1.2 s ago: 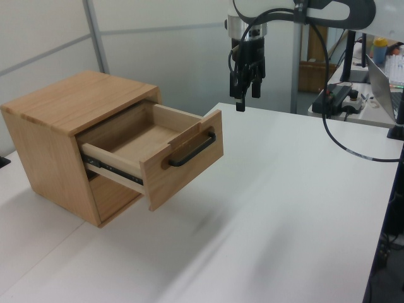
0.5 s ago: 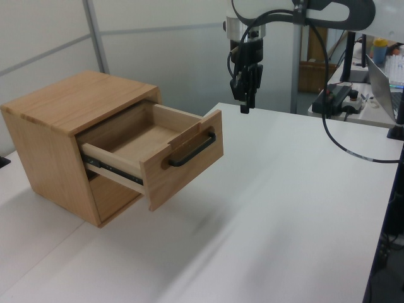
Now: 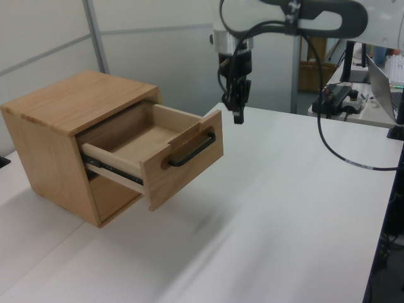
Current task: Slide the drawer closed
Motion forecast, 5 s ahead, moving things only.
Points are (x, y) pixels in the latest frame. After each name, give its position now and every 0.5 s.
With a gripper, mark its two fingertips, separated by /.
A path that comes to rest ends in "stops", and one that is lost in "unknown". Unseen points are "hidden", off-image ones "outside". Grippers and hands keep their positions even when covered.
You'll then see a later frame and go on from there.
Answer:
wooden drawer with black handle: (155, 147) (155, 147) (143, 143) (130, 138) (118, 133) (107, 128) (101, 126) stops
gripper: (240, 123)/(239, 123) (228, 142)/(228, 143) (204, 147)/(204, 147) (187, 146)/(187, 147) (166, 141)/(165, 141) (153, 135)/(153, 135) (144, 134)/(144, 134) (149, 132)/(149, 132) (200, 136)/(194, 142) (238, 112)/(223, 125) (251, 104)/(235, 119)

